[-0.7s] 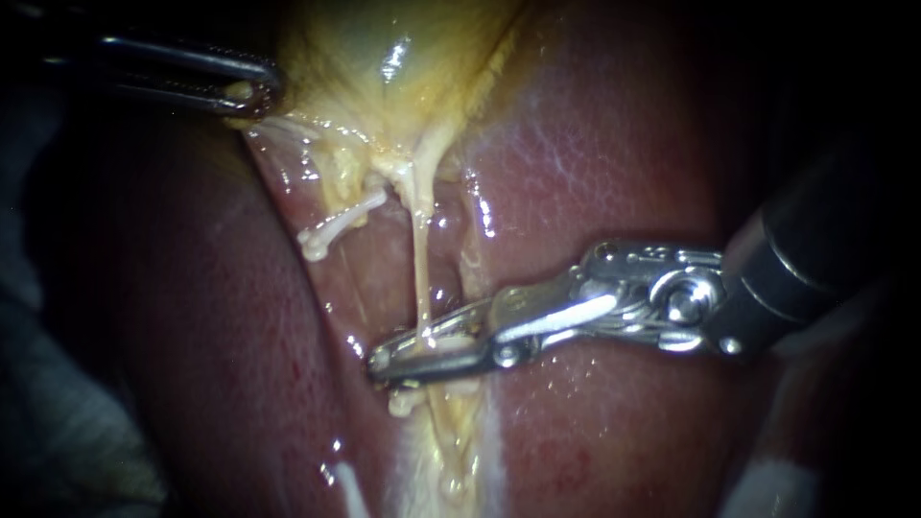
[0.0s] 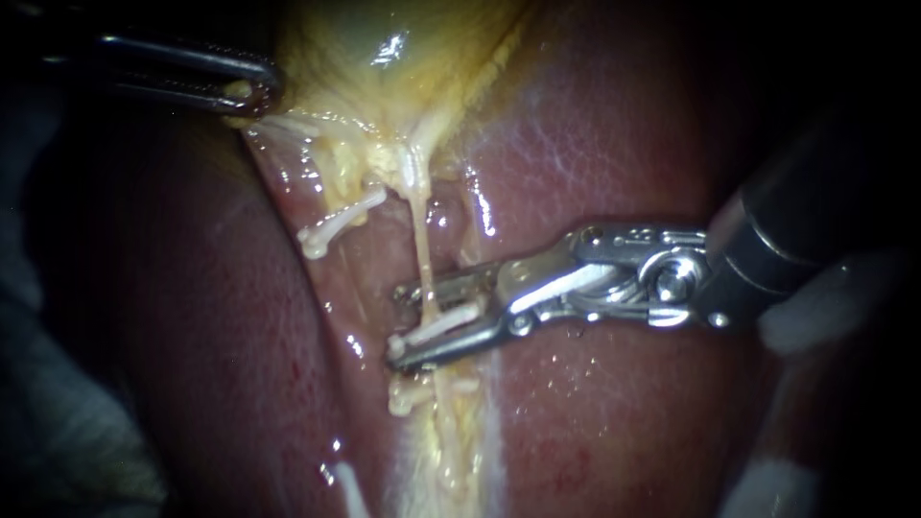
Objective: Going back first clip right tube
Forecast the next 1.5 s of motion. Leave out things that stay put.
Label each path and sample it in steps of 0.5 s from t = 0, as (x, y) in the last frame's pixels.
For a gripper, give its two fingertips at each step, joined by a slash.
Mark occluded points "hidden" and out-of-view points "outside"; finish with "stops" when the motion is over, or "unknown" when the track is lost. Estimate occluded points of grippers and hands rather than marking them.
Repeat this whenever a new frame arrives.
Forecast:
white surgical clip: (435, 329) (435, 331) (435, 332) (455, 341)
yellow-green gallbladder: (396, 75) (396, 76) (397, 78) (423, 89)
left gripper: (276, 81)/(268, 105) (277, 82)/(268, 106) (278, 83)/(269, 108) (338, 109)/(324, 134)
right gripper: (396, 295)/(390, 361) (479, 268)/(478, 346) (563, 240)/(566, 331) (563, 240)/(567, 332)

